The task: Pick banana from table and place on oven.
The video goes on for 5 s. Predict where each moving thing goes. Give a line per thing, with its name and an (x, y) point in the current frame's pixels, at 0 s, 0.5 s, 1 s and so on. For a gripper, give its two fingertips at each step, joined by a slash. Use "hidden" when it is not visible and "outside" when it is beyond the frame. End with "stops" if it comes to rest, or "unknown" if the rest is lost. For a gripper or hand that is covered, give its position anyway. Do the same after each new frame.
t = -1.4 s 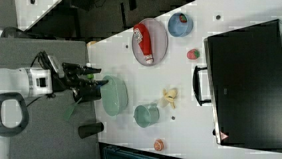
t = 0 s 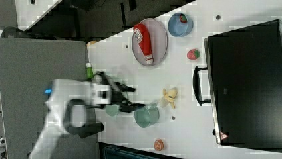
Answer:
yellow plush peeled banana: (169, 98) (169, 98) (169, 98) (167, 97) (164, 93) (138, 88) (109, 84) (167, 93) (215, 100) (241, 107) (244, 108)
black two-finger gripper: (136, 90)/(145, 105) (151, 83)/(160, 98) (158, 87)/(166, 100) (160, 89)/(167, 100) (159, 89)/(163, 95) (133, 84)/(137, 91) (103, 79)/(108, 87) (159, 87)/(163, 96) (206, 93)/(210, 105) (234, 97)/(239, 110) (184, 91)/(196, 108)

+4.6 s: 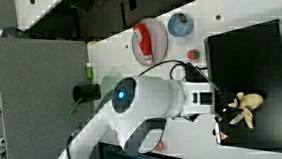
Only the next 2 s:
black two-finger gripper: (237, 98)/(243, 111) (177, 90)/(189, 107) (127, 86)/(142, 104) (107, 89)/(116, 104) (96, 90)/(102, 104)

